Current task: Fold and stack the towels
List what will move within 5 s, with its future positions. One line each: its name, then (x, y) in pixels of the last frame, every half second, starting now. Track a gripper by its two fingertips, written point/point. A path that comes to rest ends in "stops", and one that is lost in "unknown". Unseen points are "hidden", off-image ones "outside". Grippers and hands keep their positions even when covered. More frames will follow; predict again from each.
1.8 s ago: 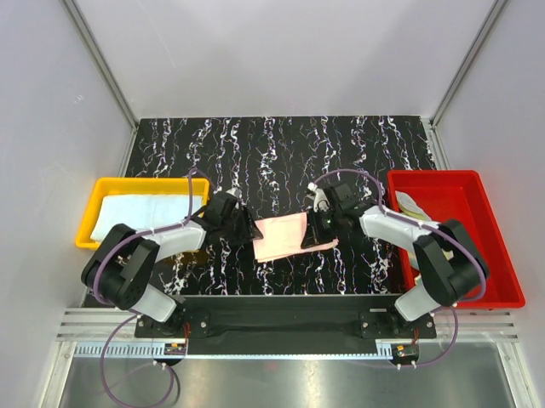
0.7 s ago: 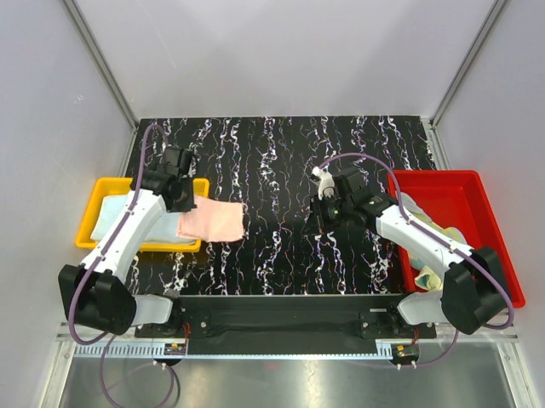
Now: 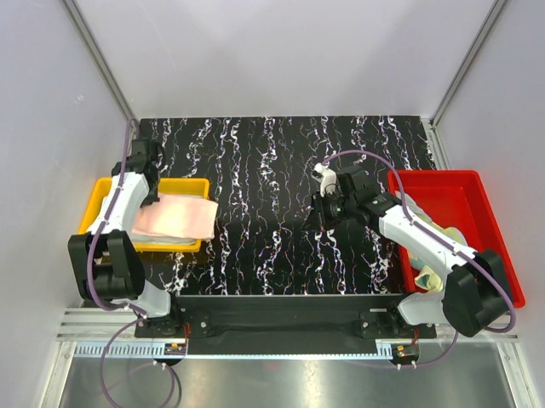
pink towel: (174, 217) (161, 218) (159, 218) stops
yellow and grey towel: (430, 231) (430, 231) (430, 231) (430, 231) (430, 231) (431, 233) (433, 235) (433, 235) (433, 235) (425, 190) (411, 115)
robot's left gripper: (138, 206)/(138, 206) (119, 207)/(119, 207) (109, 205)/(140, 197) (213, 200)/(242, 210) (220, 202)/(248, 214) (223, 206)/(249, 219) (226, 205)/(252, 217) (236, 207)/(260, 220) (237, 208)/(261, 221) (237, 209)/(261, 222) (227, 200)/(253, 207)
robot's right gripper: (303, 228)/(303, 228) (304, 226)/(305, 226) (301, 213)/(323, 211) (380, 203)/(406, 217) (422, 228)/(434, 239) (434, 198)/(434, 198) (428, 166)/(439, 173) (402, 194)/(412, 197) (396, 197)/(404, 199) (404, 194)/(404, 194) (420, 69)/(420, 69)

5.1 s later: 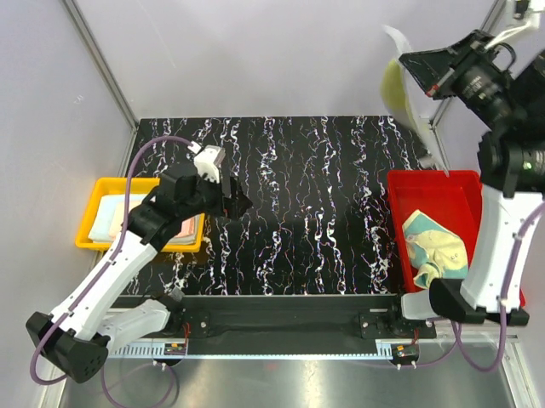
yellow and grey towel: (409, 99) (317, 145) (304, 194) (305, 195) (305, 195) (305, 195) (305, 195) (309, 198) (312, 201) (297, 194) (286, 190)
robot's left gripper: (225, 195)/(251, 202) (214, 198)/(241, 203) (248, 214)/(266, 221) (278, 225)/(290, 228) (287, 229)/(298, 231) (289, 231)/(297, 232) (294, 236)/(294, 236) (287, 210)/(287, 210) (268, 206)/(268, 206) (249, 130)/(249, 130) (255, 124)/(255, 124)
robot's right gripper: (403, 55)/(403, 55) (332, 181)/(332, 181) (333, 224)/(333, 224) (333, 221)/(333, 221) (334, 219)/(334, 219) (334, 218)/(334, 218) (334, 221)/(334, 221) (347, 188)/(347, 188) (369, 181)/(369, 181) (357, 120)/(357, 120) (320, 120)/(320, 120)

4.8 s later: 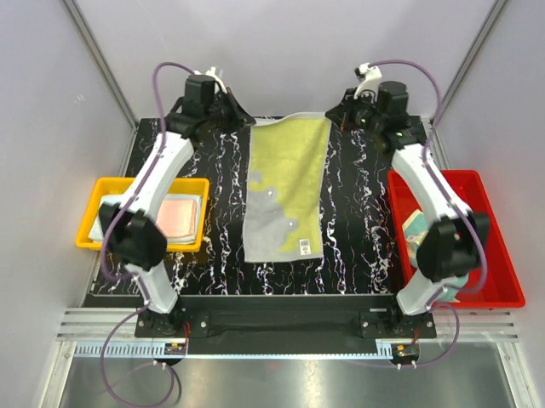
yellow and grey towel: (286, 189) (286, 193) (286, 199) (286, 204) (284, 210) (284, 211) (284, 212) (284, 212) (286, 213) (287, 219) (288, 221)
robot's left gripper: (253, 121)/(253, 121) (257, 134)/(257, 134) (250, 173)/(250, 173) (250, 203)/(250, 203) (250, 232)/(250, 232) (251, 235)/(251, 235) (247, 237)/(247, 237) (247, 237)/(247, 237) (249, 223)/(249, 223) (250, 245)/(250, 245) (251, 245)/(251, 245)
robot's right gripper: (328, 114)/(328, 114) (319, 132)/(319, 132) (324, 161)/(324, 161) (323, 197)/(323, 197) (323, 208)/(326, 207) (321, 220)/(326, 221) (322, 228)/(325, 229) (321, 229)/(321, 229) (325, 223)/(325, 223) (327, 239)/(327, 239) (325, 237)/(328, 238)

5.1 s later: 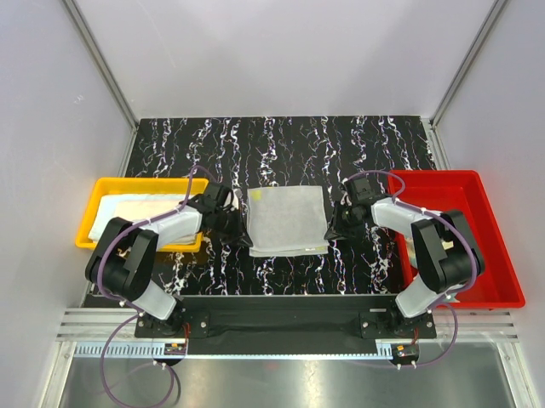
robot's left gripper: (252, 244)/(252, 244) (252, 243)/(252, 243) (253, 229)/(253, 229) (249, 260)/(249, 260) (242, 255)/(250, 253) (253, 219)/(259, 218) (246, 210)/(254, 209) (249, 198)/(254, 199) (249, 202)/(255, 203) (253, 198)/(259, 198) (251, 198)/(257, 198)
robot's right gripper: (326, 237)/(327, 238) (328, 238)/(328, 238) (327, 225)/(327, 225) (327, 250)/(327, 250) (329, 250)/(333, 251) (314, 218)/(316, 218) (313, 217)/(316, 218) (316, 182)/(318, 181) (323, 193)/(325, 193) (322, 187)/(322, 187) (316, 197)/(316, 197)

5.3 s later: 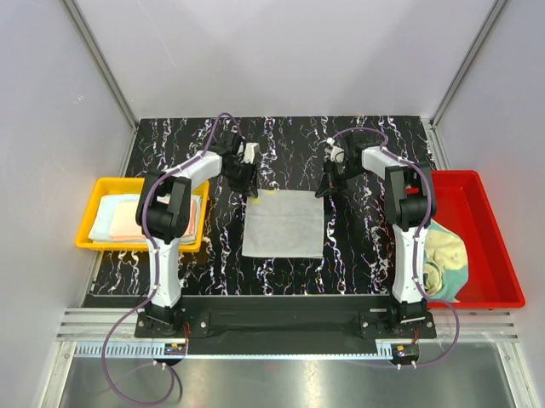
yellow and grey towel: (284, 224) (285, 223) (285, 223) (285, 223) (288, 218) (288, 212) (286, 215) (285, 223) (286, 228) stops
robot's left gripper: (250, 195)/(256, 195) (248, 178)/(256, 181) (251, 187)/(256, 189) (254, 189)/(254, 189) (253, 187)/(253, 187) (251, 179)/(251, 179) (246, 183)/(246, 183) (247, 219)/(247, 219) (248, 235)/(248, 235) (240, 229)/(245, 232) (255, 237)/(261, 238)
robot's right gripper: (317, 196)/(317, 196) (321, 188)/(326, 188) (323, 195)/(328, 195) (324, 196)/(325, 196) (325, 188)/(325, 188) (327, 182)/(327, 182) (326, 186)/(326, 186) (326, 214)/(326, 214) (327, 226)/(327, 226) (326, 220)/(329, 220) (321, 233)/(322, 233)

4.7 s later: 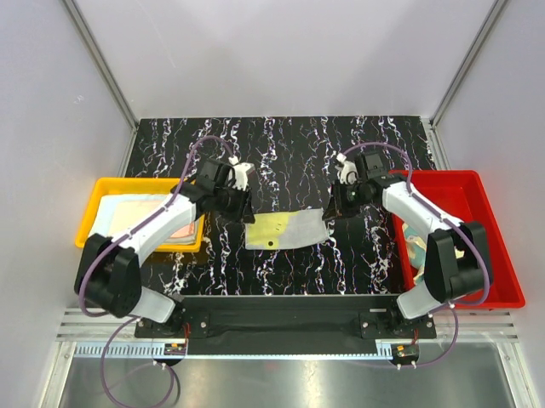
yellow and grey towel: (286, 229) (286, 230) (286, 232) (286, 233) (286, 233) (286, 233) (286, 233) (260, 227) (209, 219) (175, 210) (153, 213)
robot's left gripper: (249, 219)/(255, 221) (254, 237)/(259, 238) (257, 226)/(263, 226) (248, 236)/(255, 235) (243, 234)/(251, 233) (241, 232)/(252, 231) (250, 233)/(252, 232) (232, 211)/(232, 211) (175, 211)/(175, 211) (137, 197)/(137, 197) (99, 201)/(112, 199)
robot's right gripper: (323, 218)/(325, 219) (321, 233)/(322, 234) (310, 229)/(312, 229) (310, 238)/(312, 239) (316, 236)/(318, 236) (317, 230)/(319, 231) (317, 224)/(319, 224) (316, 223)/(319, 223) (314, 222)/(317, 222) (311, 220)/(314, 220) (310, 220)/(314, 220)

